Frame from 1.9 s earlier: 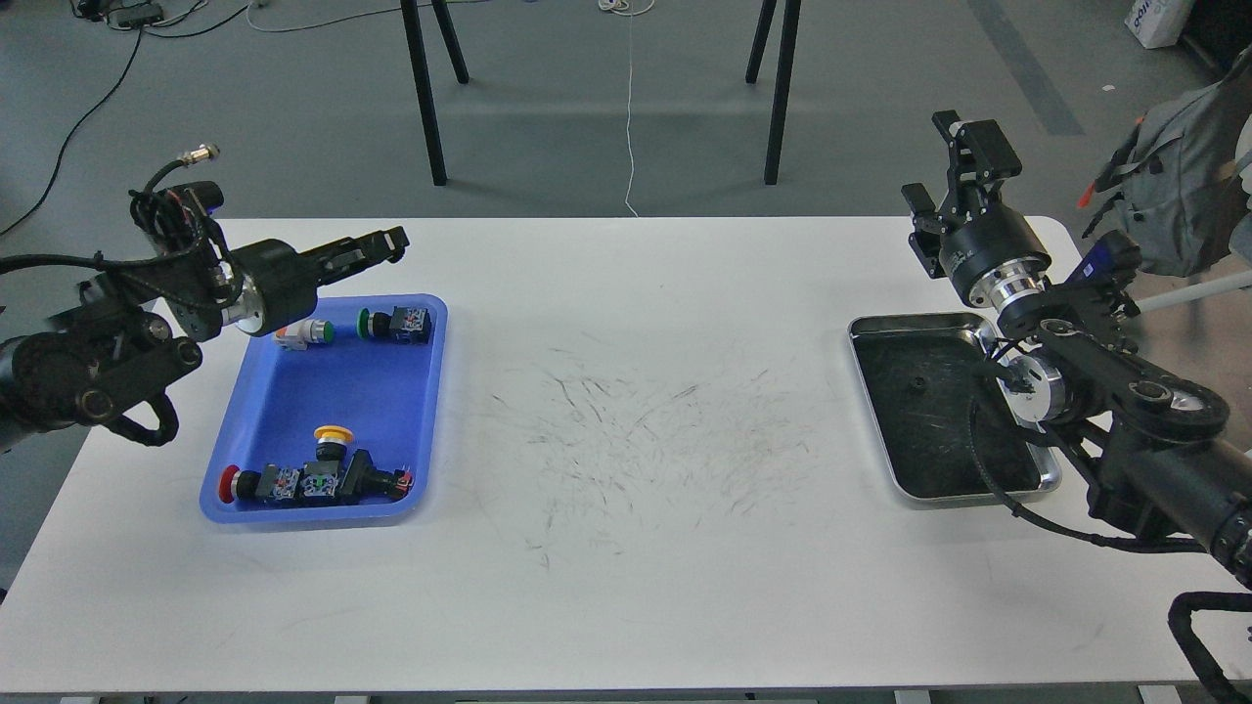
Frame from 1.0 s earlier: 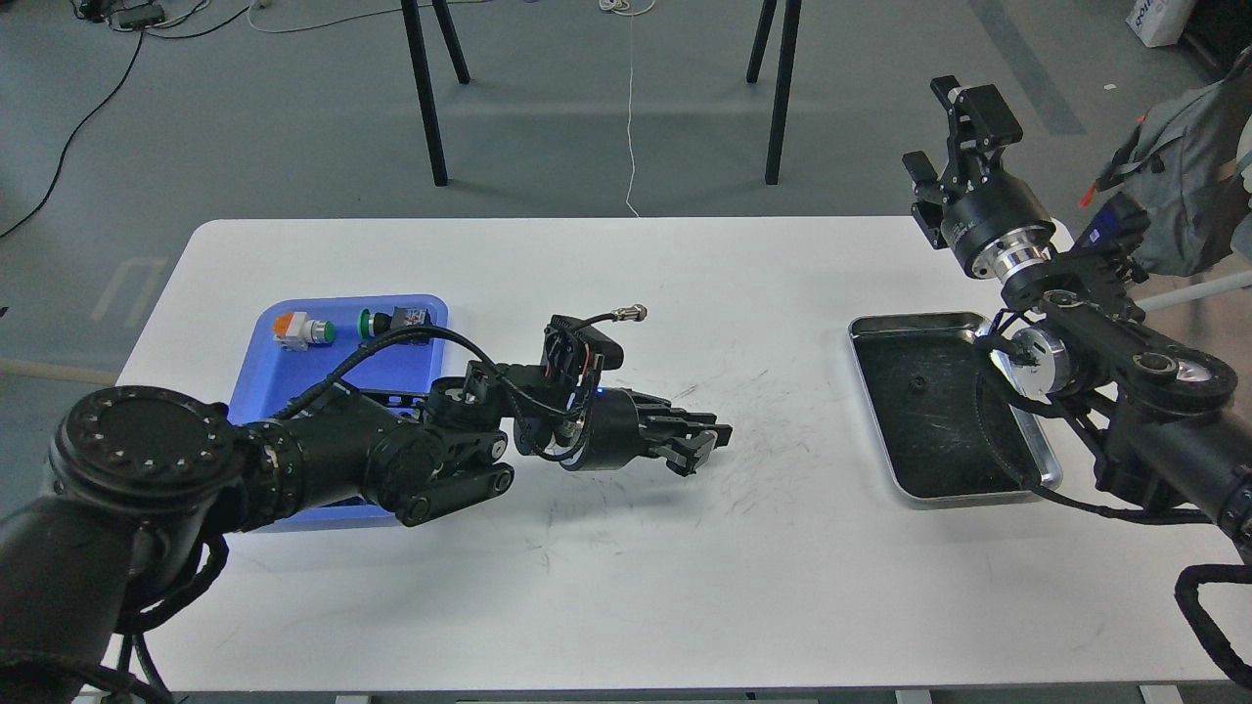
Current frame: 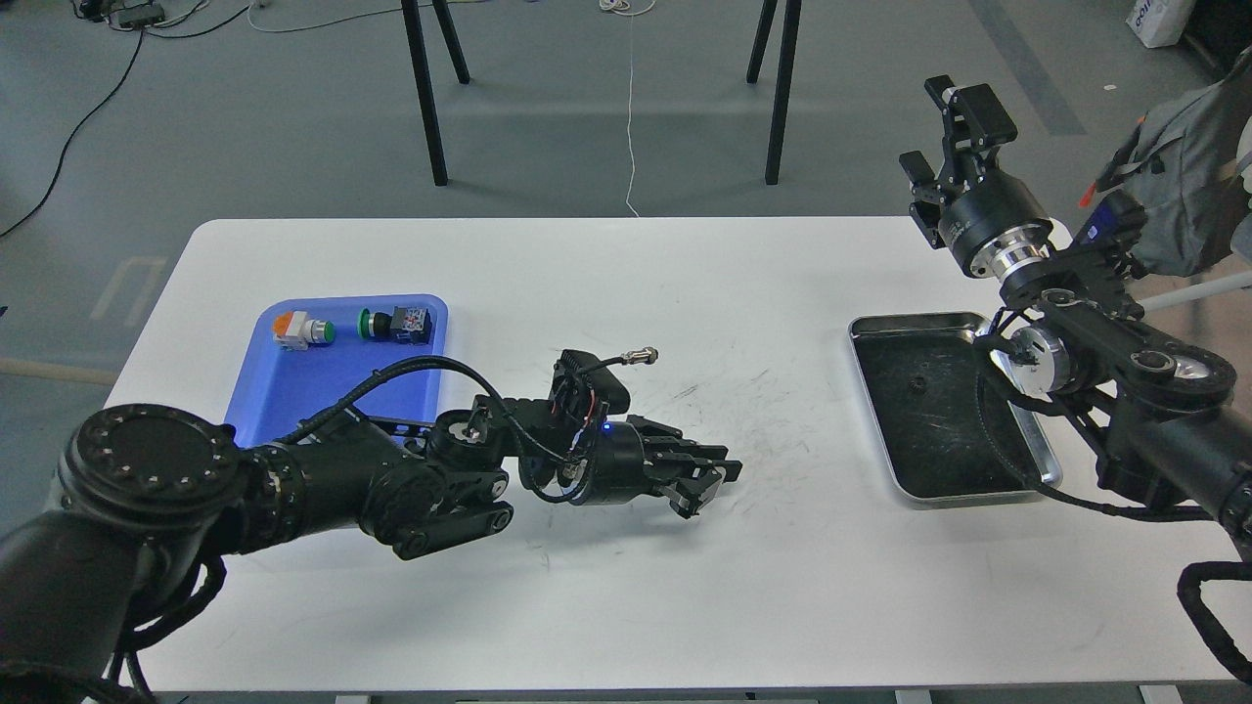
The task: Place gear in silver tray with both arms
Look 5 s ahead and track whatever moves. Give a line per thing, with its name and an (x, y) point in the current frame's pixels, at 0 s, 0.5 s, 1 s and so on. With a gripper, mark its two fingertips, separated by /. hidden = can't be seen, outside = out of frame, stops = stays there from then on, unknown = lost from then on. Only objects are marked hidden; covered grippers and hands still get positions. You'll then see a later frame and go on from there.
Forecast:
robot's left gripper: (733, 466)/(727, 461) (737, 472)/(723, 457) (744, 471)/(722, 448) (779, 375)/(745, 363) (666, 233)/(627, 269) (596, 165)/(583, 229) (527, 148)/(515, 212) (445, 135)/(452, 205) (432, 156)/(440, 225) (414, 148)/(426, 218) (406, 152)/(417, 222)
robot's right gripper: (930, 83)/(905, 151) (927, 86)/(903, 154) (917, 88)/(896, 156) (919, 79)/(899, 148) (944, 62)/(925, 133) (847, 113)/(850, 175) (739, 233)/(773, 266) (701, 386)/(748, 373) (712, 478)/(747, 433) (703, 501)/(725, 450) (708, 505)/(721, 466)

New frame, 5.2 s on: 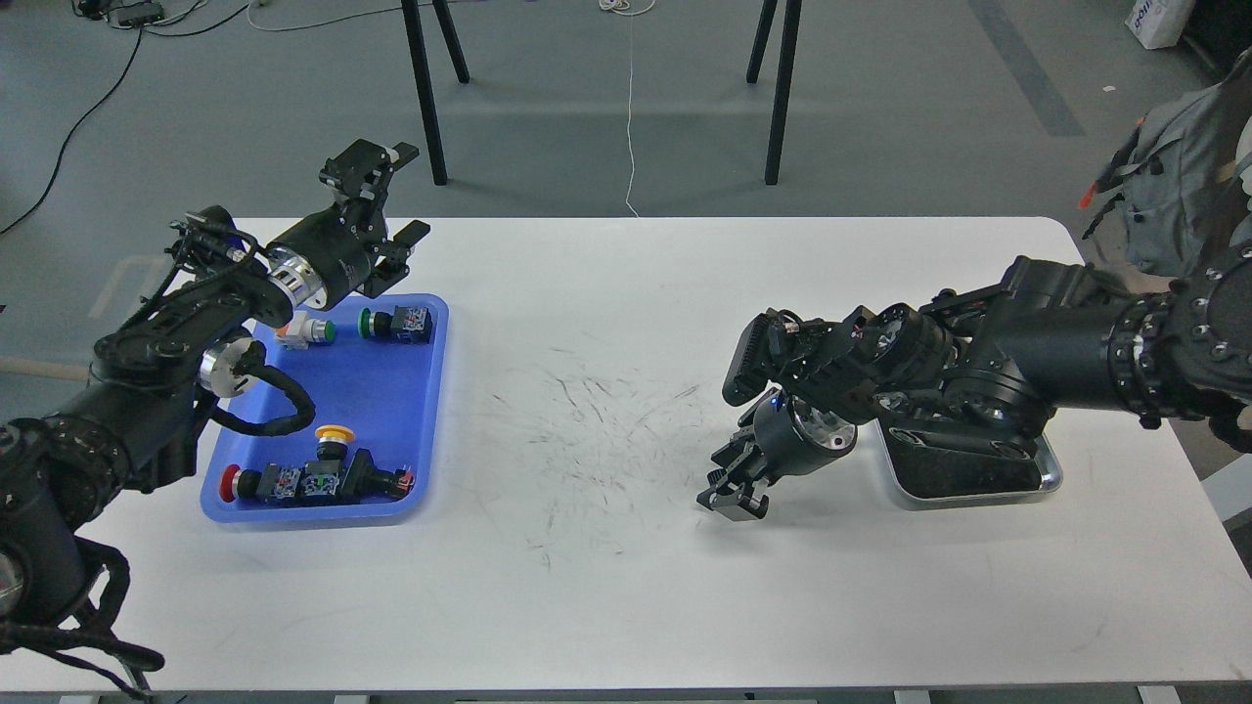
small black gear: (718, 477) (718, 477) (717, 457) (716, 415) hidden hidden (923, 424) stops
robot's left gripper: (407, 152)/(418, 222) (408, 153)/(419, 223) (406, 153)/(417, 222) (407, 160)/(418, 229) (399, 163)/(409, 232) (400, 165)/(410, 234) (398, 166)/(407, 234) (397, 166)/(407, 234) (398, 153)/(414, 223) (382, 126)/(413, 197) (374, 130)/(411, 201)
robot's right gripper: (710, 505)/(722, 469) (715, 495)/(721, 476) (718, 481)/(718, 480) (741, 364)/(742, 363) (888, 310)/(889, 310) (923, 387)/(924, 388) (947, 425)/(956, 430) (959, 390)/(994, 412) (1010, 204)/(1018, 251) (974, 123)/(947, 198) (891, 136)/(852, 213)

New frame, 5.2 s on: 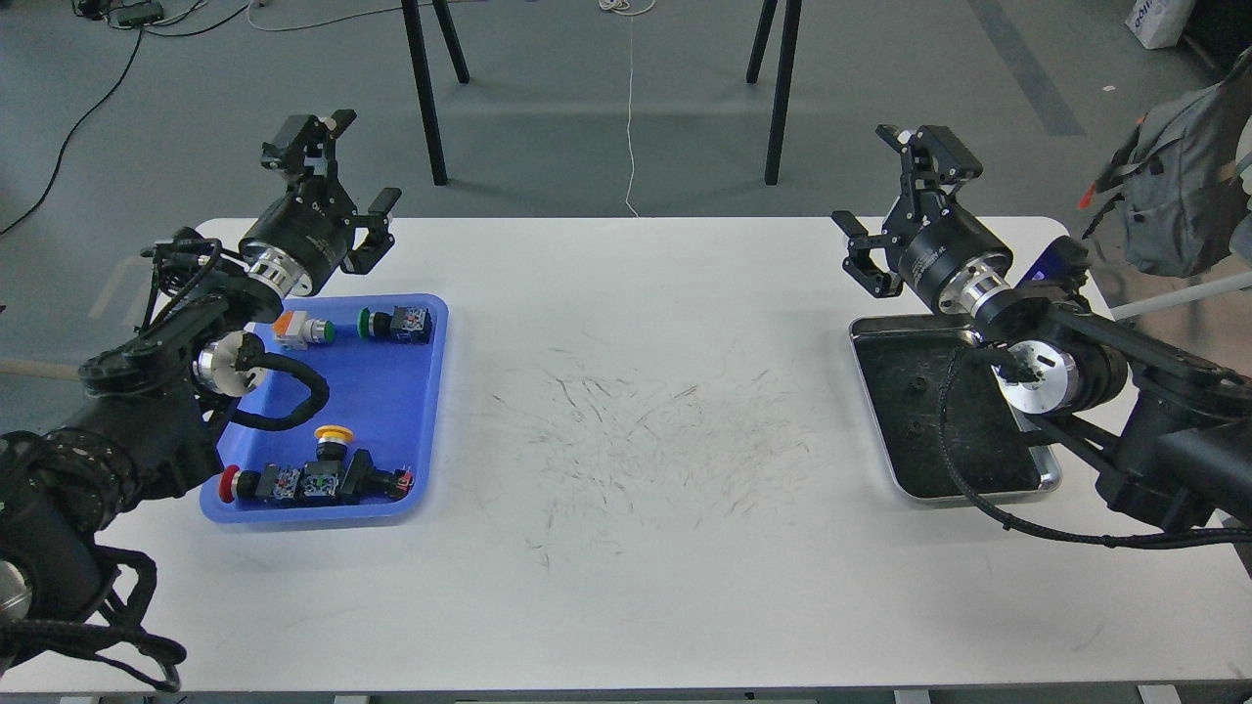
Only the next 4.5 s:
robot's left gripper: (348, 120)/(390, 190) (418, 88)/(457, 168) (422, 110)/(455, 187) (415, 148)/(440, 220) (409, 131)/(436, 204) (392, 115)/(420, 188) (438, 106)/(463, 181) (471, 84)/(492, 161) (374, 109)/(420, 181) (358, 128)/(402, 200)
robot's right gripper: (880, 132)/(838, 210) (881, 133)/(839, 209) (875, 137)/(833, 212) (911, 115)/(864, 192) (950, 127)/(903, 204) (956, 145)/(910, 220) (937, 155)/(895, 227) (938, 133)/(892, 207) (920, 139)/(870, 213) (917, 168)/(868, 240)

